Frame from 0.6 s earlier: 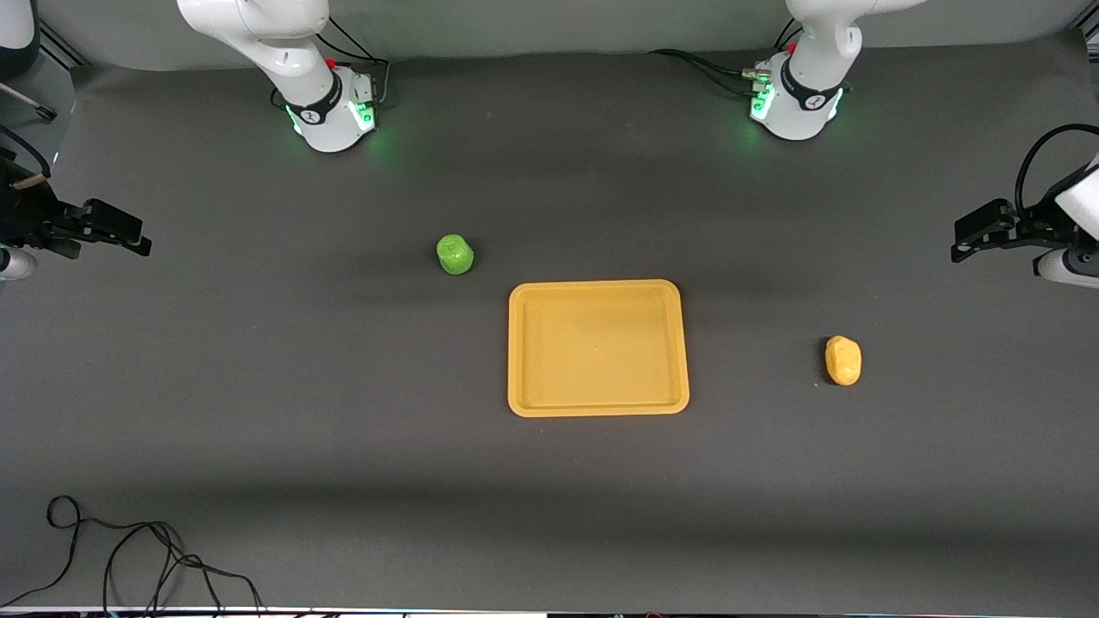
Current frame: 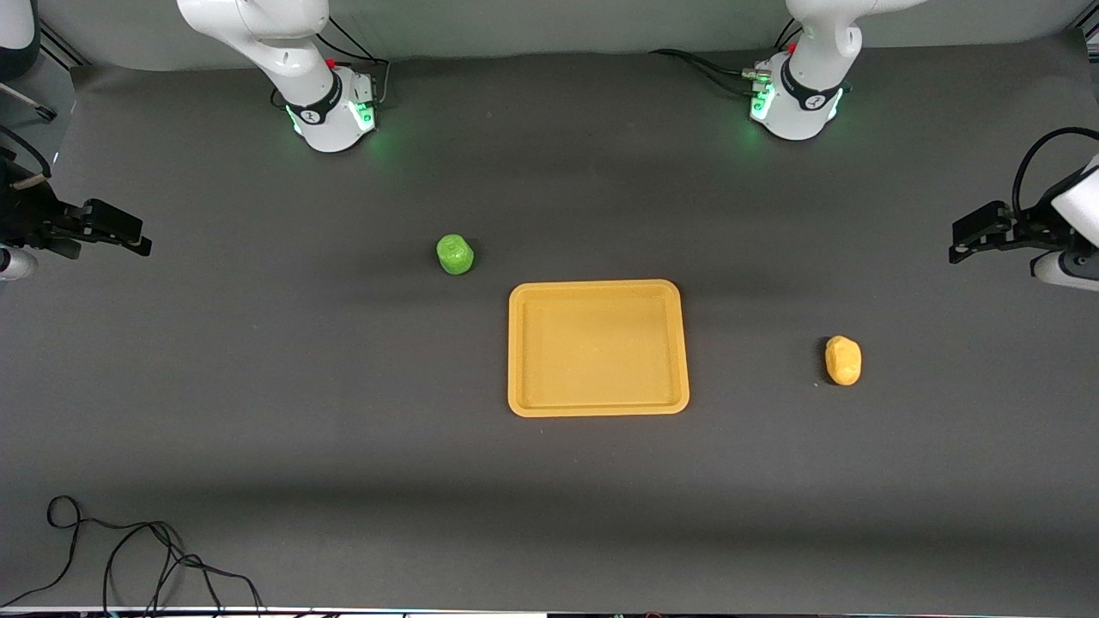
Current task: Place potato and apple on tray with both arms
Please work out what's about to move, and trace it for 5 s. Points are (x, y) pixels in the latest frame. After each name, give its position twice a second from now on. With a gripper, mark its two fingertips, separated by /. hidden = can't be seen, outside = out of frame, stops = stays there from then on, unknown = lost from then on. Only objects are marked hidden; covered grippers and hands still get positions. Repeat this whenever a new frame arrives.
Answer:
yellow potato: (843, 360) (843, 360) (838, 361) (823, 364) (808, 366) (705, 350) (660, 338) stops
robot's left gripper: (954, 258)/(1030, 270) (902, 312)/(963, 323) (850, 354)/(899, 364) (832, 349)/(862, 355) (829, 358)/(858, 359) (687, 341)/(716, 337) (642, 324)/(669, 319) (640, 328)/(675, 321) (644, 336)/(688, 326) (763, 349)/(818, 341) (910, 267)/(979, 275)
robot's right gripper: (82, 253)/(146, 250) (87, 254)/(152, 251) (203, 238)/(265, 233) (337, 184)/(395, 183) (377, 176)/(430, 176) (405, 224)/(452, 224) (424, 253)/(466, 253) (435, 253)/(476, 253) (438, 259)/(469, 259) (427, 264)/(461, 265) (420, 253)/(462, 256)

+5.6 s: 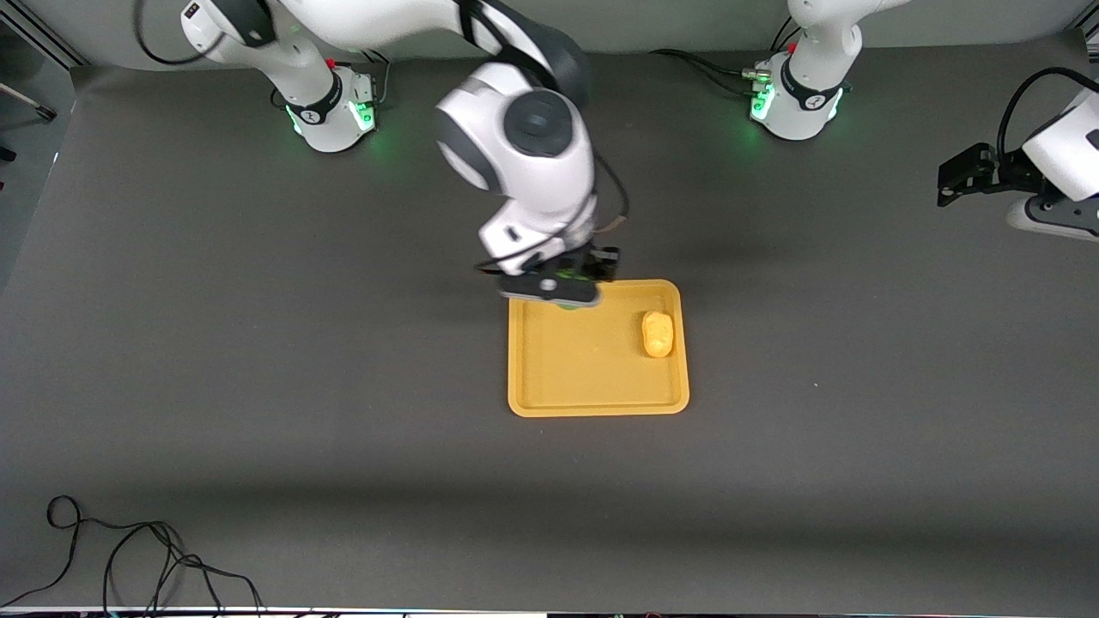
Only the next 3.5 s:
green apple: (570, 290) (600, 327) (596, 348) stops
robot's left gripper: (943, 200)/(1022, 211) (955, 201)/(1032, 212) (957, 205)/(1033, 216) (981, 210)/(1057, 218) (976, 209)/(1053, 219) (986, 212)/(1062, 223) (985, 232)/(1062, 242) (985, 237)/(1063, 247)
robot's right gripper: (553, 280)/(595, 286) (581, 329)/(617, 334) (576, 345)/(611, 349) (569, 334)/(619, 340) (518, 268)/(580, 277) (281, 279)/(349, 284) (86, 270)/(155, 269) (62, 271)/(131, 270)

